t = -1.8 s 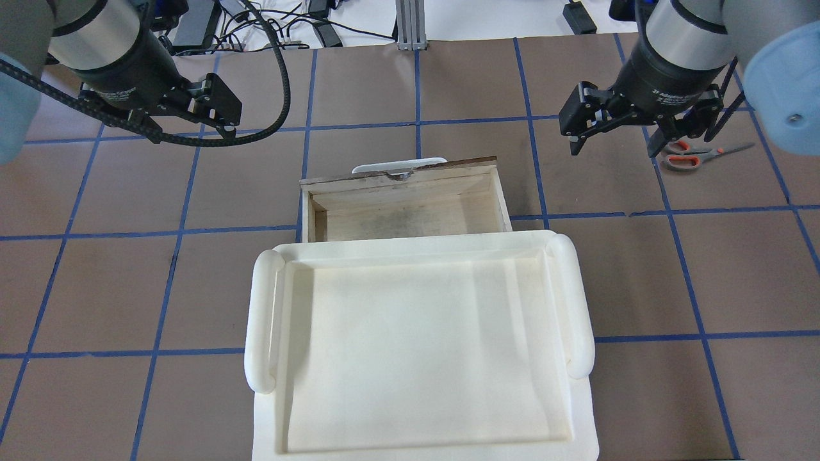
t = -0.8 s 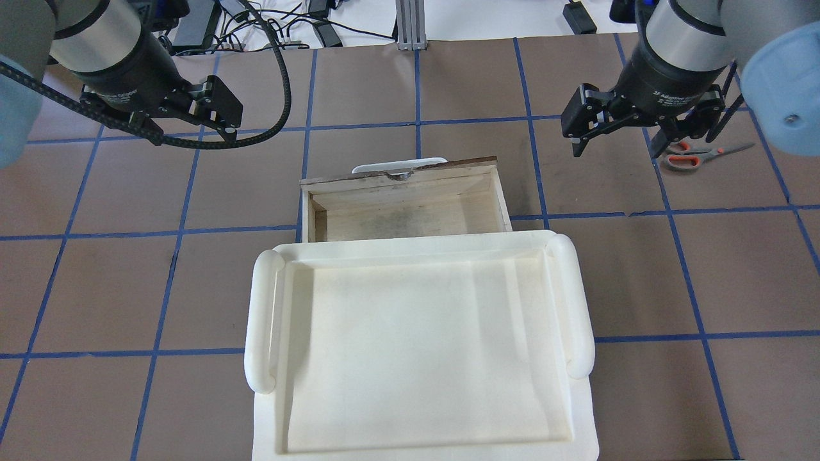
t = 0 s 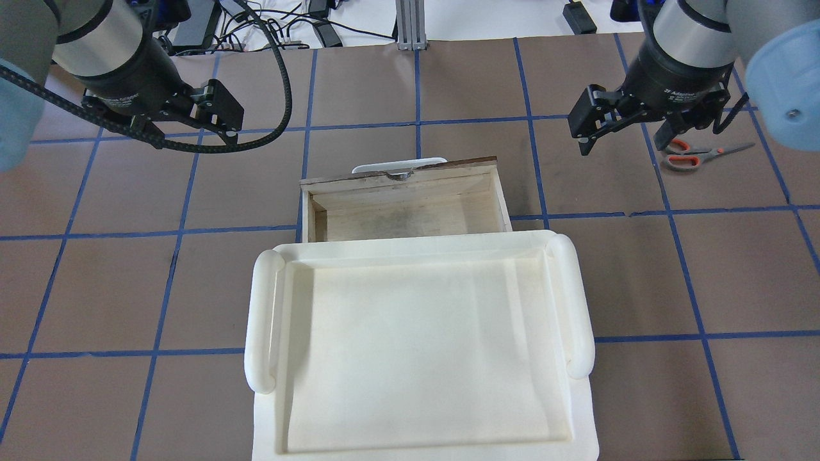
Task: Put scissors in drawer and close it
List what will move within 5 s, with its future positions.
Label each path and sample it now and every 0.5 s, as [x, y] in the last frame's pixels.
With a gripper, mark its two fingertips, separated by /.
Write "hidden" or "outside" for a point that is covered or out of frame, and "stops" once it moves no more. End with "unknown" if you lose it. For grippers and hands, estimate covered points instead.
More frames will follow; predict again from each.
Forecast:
right gripper: [584, 155]/[660, 150] [631, 145]/[679, 135] [678, 143]/[704, 131] [718, 158]/[738, 147] [731, 163]/[750, 150] [731, 164]/[746, 147] [727, 165]/[738, 145] [722, 168]/[728, 145] [718, 172]/[722, 146] [716, 171]/[719, 147] [717, 163]/[718, 148]

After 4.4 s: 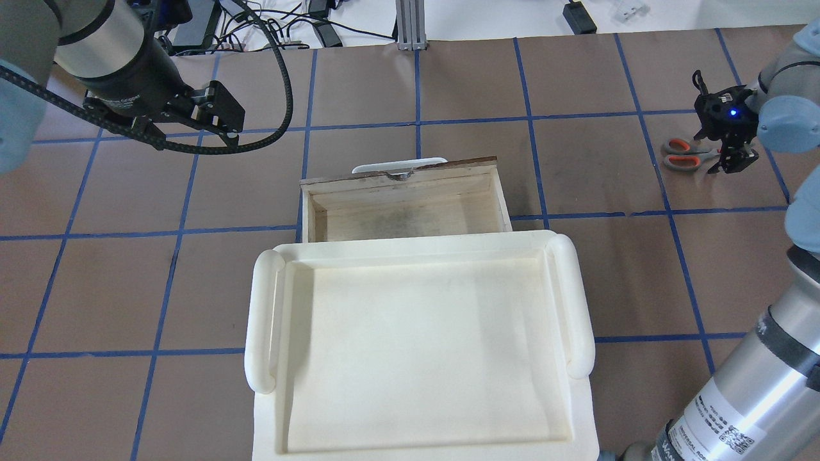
orange and grey scissors: [702, 154] [703, 153] [705, 150] [723, 125] [712, 109] [615, 106] [510, 142] [454, 175] [430, 195] [412, 214] [416, 225]
right gripper: [716, 173]/[719, 147] [717, 165]/[718, 148] [719, 155]/[719, 146] [736, 130]/[736, 121] [725, 115]/[725, 104] [627, 112]/[627, 101] [524, 149]/[522, 137] [470, 182]/[467, 170] [444, 202]/[442, 190] [423, 220]/[420, 209] [423, 231]/[421, 219]

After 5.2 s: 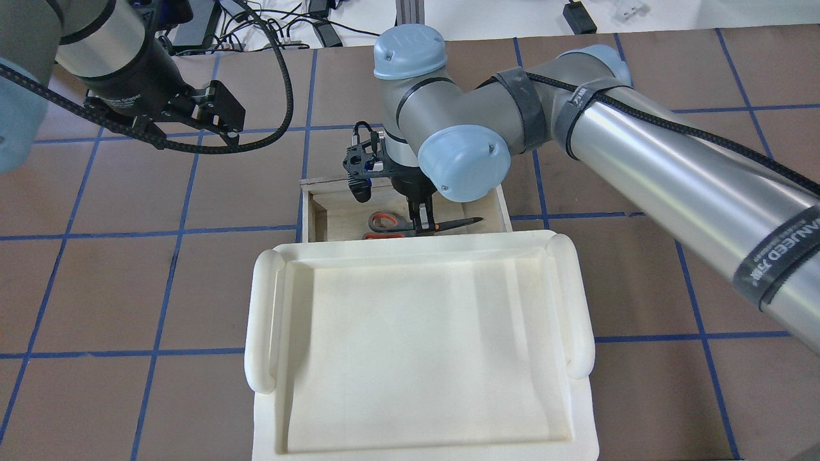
left gripper: [160, 146]/[234, 145] [181, 137]/[253, 137] [201, 127]/[272, 129] [232, 118]/[299, 121] [292, 109]/[354, 113] [349, 100]/[405, 106] [358, 112]/[412, 118] [357, 137]/[408, 142] [353, 156]/[404, 156] [349, 163]/[401, 164] [346, 165]/[398, 168]
right gripper: [424, 236]/[422, 223] [452, 198]/[460, 183] [480, 160]/[499, 143] [508, 128]/[540, 110] [536, 113]/[589, 97] [563, 99]/[635, 86] [574, 106]/[649, 94] [573, 117]/[648, 107] [566, 127]/[639, 121] stops

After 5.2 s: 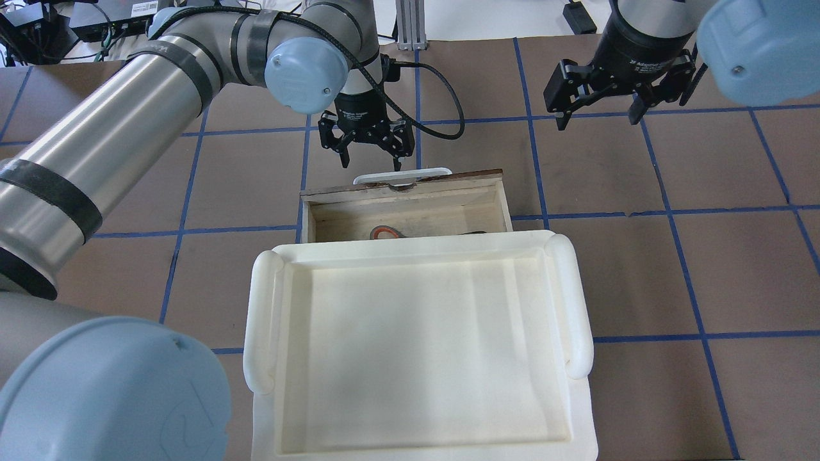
wooden drawer with white handle: [406, 220] [407, 229] [408, 239] [409, 251] [410, 259] [411, 268] [411, 275] hidden hidden hidden hidden
left gripper: [345, 166]/[397, 169] [343, 173]/[396, 177] [340, 184]/[394, 188] [338, 194]/[392, 199] [336, 203]/[391, 207] [333, 210]/[389, 213] [331, 215]/[387, 219] [330, 222]/[387, 225] [329, 231]/[386, 232] [328, 239]/[386, 239] [327, 241]/[385, 240]
right gripper: [561, 129]/[633, 124] [562, 129]/[634, 124] [564, 129]/[637, 124] [565, 130]/[639, 124] [566, 131]/[639, 124] [567, 131]/[640, 124] [568, 130]/[641, 124] [568, 129]/[641, 124] [569, 129]/[642, 124] [572, 129]/[645, 124] [581, 129]/[656, 122]

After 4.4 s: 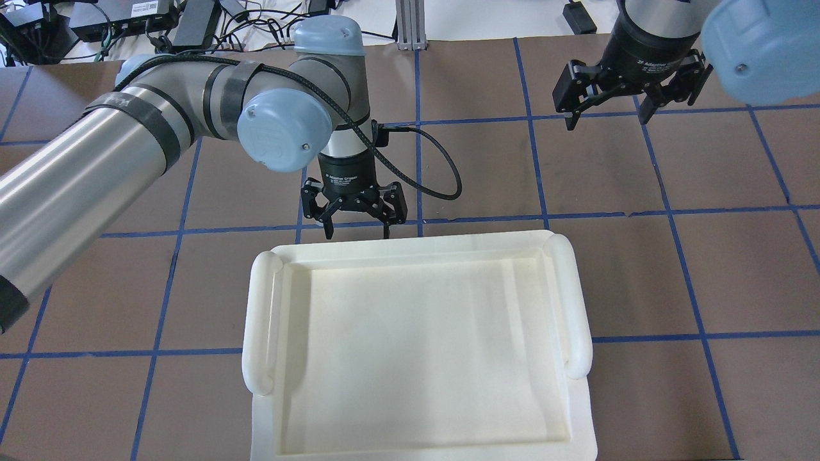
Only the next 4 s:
left gripper: [328, 238]/[386, 238] [327, 241]/[385, 240] [326, 243]/[385, 242] [322, 241]/[381, 240] [312, 218]/[373, 220] [242, 159]/[310, 158] [189, 121]/[265, 119] [188, 120]/[263, 118] [197, 127]/[272, 123]
right gripper: [570, 129]/[643, 124] [579, 129]/[654, 122] [589, 128]/[664, 121] [594, 124]/[669, 117] [585, 122]/[660, 115] [576, 122]/[650, 118] stops

